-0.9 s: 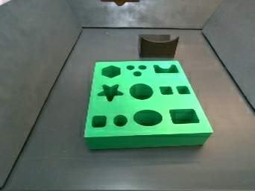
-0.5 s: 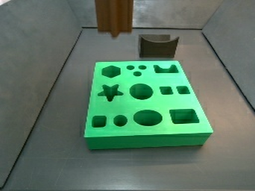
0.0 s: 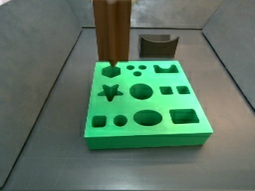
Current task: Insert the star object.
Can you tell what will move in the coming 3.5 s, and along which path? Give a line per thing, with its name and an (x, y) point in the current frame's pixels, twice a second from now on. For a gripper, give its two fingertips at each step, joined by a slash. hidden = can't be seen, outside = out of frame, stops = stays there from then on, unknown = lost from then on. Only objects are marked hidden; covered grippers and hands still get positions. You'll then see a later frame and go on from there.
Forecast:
brown star peg: (113, 30) (118, 60) (113, 69) (107, 72) (102, 74) (98, 79) (95, 84) (92, 88)
green shape-sorting board: (144, 104) (144, 104) (144, 104) (141, 102) (137, 101) (133, 101) (129, 100) (126, 100)
robot gripper: (97, 6)/(128, 6) (105, 40)/(133, 41) (100, 51)/(127, 51) (94, 55)/(120, 55) (89, 58)/(114, 57) (85, 65)/(110, 63) (82, 72)/(106, 70) (80, 76)/(103, 74)

